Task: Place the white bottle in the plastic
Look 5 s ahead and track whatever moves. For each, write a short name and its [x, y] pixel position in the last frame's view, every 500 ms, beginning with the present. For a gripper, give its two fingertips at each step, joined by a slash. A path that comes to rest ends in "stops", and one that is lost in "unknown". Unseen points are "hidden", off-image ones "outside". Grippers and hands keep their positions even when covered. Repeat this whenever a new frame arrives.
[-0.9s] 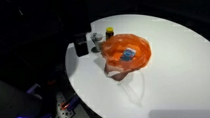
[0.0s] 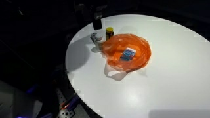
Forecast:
white pill bottle: [100, 43] [100, 43] [100, 43] [100, 43] [100, 43] [100, 43] [98, 42] [96, 35] [102, 32] [112, 38] [116, 44]
gripper: [98, 29]/[83, 27] [104, 19]/[90, 17] [103, 20]/[91, 17] [105, 25]/[93, 22] [107, 32]/[95, 28] [104, 38]/[93, 32] [101, 38]/[95, 35] [97, 30]/[91, 27] [105, 25]/[98, 23] [116, 33]/[109, 29] [120, 39]/[114, 36]

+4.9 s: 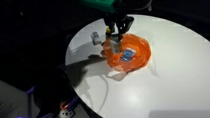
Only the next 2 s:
gripper: [120, 39]/[113, 35] [124, 41]/[117, 37] [123, 38]/[117, 35] [123, 41]/[115, 37] [122, 36]/[108, 30]

